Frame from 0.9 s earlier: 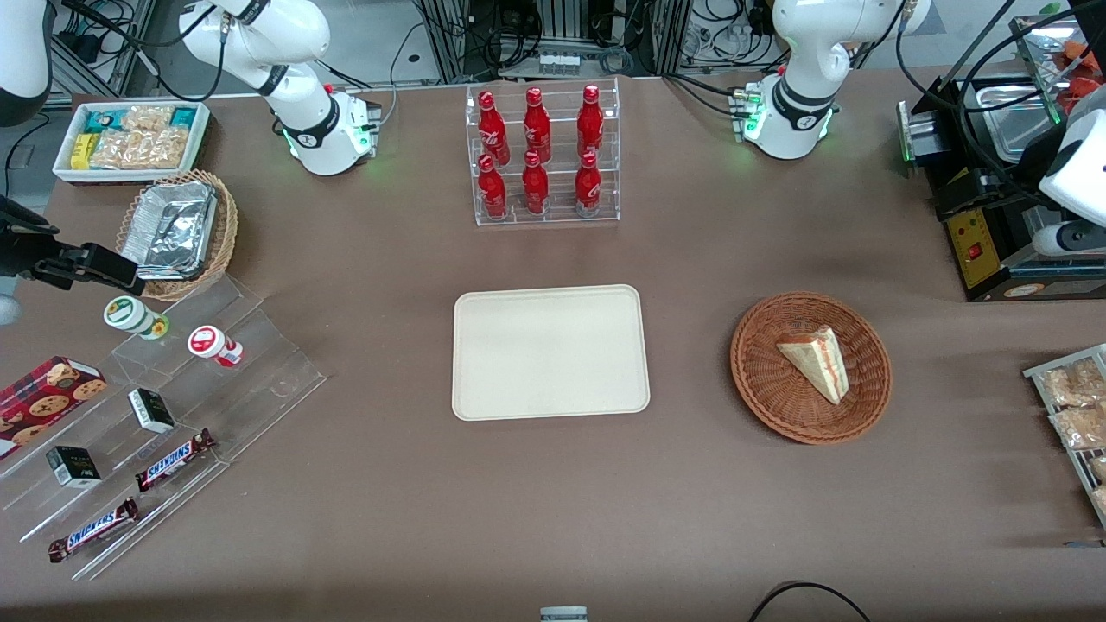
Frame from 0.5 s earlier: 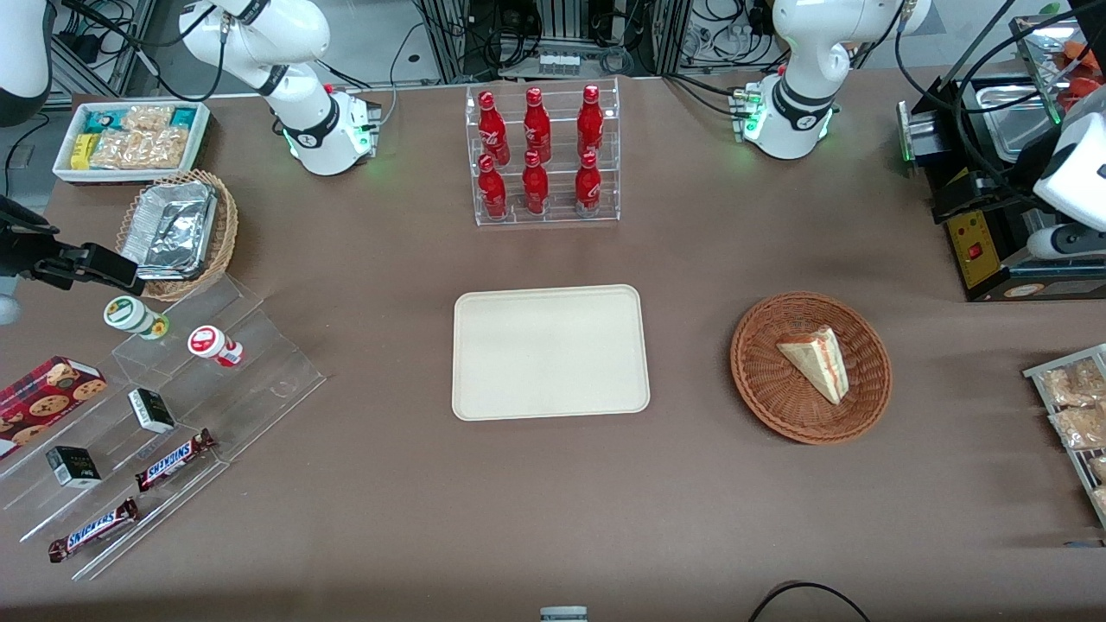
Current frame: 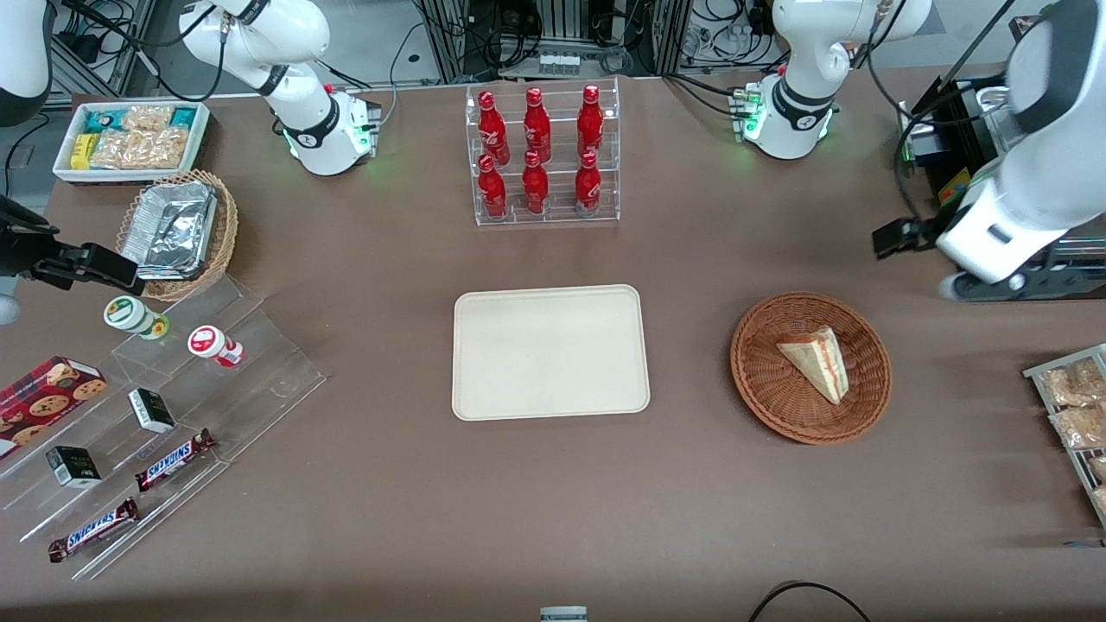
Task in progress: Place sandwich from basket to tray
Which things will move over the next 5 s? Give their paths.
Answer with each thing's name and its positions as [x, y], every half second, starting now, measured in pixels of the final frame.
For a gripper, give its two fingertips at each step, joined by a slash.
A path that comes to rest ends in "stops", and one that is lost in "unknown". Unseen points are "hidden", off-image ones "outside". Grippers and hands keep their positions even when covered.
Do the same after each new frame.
triangular sandwich: [817, 361] [817, 361] [817, 361] [817, 361] [817, 361] [817, 361] [817, 361] [804, 359] [788, 357] [747, 356] [671, 355]
gripper: [882, 252]/[950, 248] [840, 303]/[899, 300] [822, 323]/[875, 320] [819, 340]/[867, 326] [822, 353]/[856, 324] [815, 352]/[847, 322] [805, 359]/[836, 329] [809, 358]/[824, 341] [814, 347]/[823, 341] [743, 339]/[752, 336] [659, 339]/[669, 337]

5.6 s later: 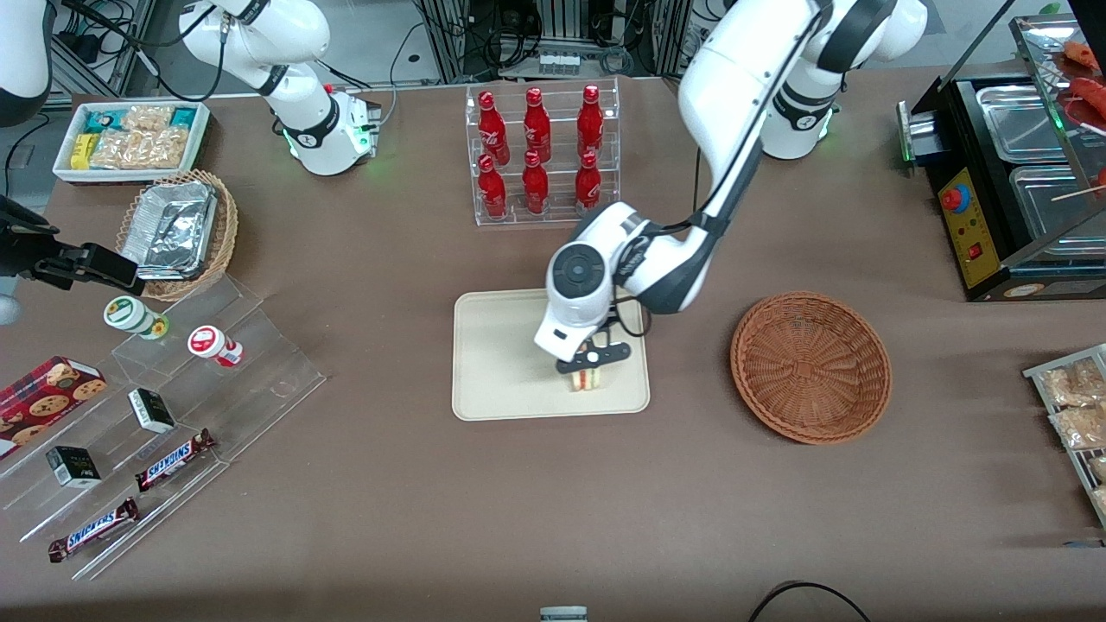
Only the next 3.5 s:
triangular sandwich: [582, 354] [574, 354] [565, 353] stops
gripper: [579, 336]/[588, 334] [555, 335]/[563, 333] [549, 338]/[566, 332] [530, 342]/[574, 327] [541, 335]/[590, 319] [637, 344]/[693, 329] [752, 313]/[812, 306] [849, 266]/[913, 263]

